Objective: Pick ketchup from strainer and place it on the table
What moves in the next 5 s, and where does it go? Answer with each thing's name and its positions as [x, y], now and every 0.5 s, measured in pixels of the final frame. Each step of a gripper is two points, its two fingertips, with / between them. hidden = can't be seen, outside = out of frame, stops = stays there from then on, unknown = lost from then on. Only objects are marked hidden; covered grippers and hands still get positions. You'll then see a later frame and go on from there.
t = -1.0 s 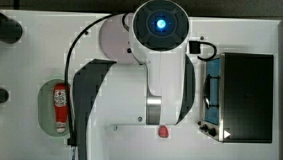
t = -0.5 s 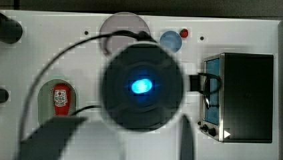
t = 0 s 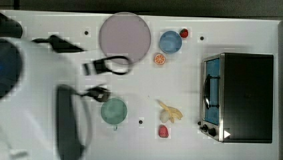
red ketchup bottle: hidden [62, 107] [62, 107] [62, 107] [62, 106] [63, 104] [55, 103] [47, 102] hidden hidden hidden
gripper: [102, 91]/[74, 77] [57, 105]/[31, 100] [47, 110]/[22, 109] [69, 107]/[48, 106] [73, 106]/[53, 105] [70, 102]/[53, 100] [66, 100]/[52, 99] [55, 103]/[40, 99] [54, 87]/[35, 83] [130, 58]/[112, 52] [188, 75]/[173, 67]

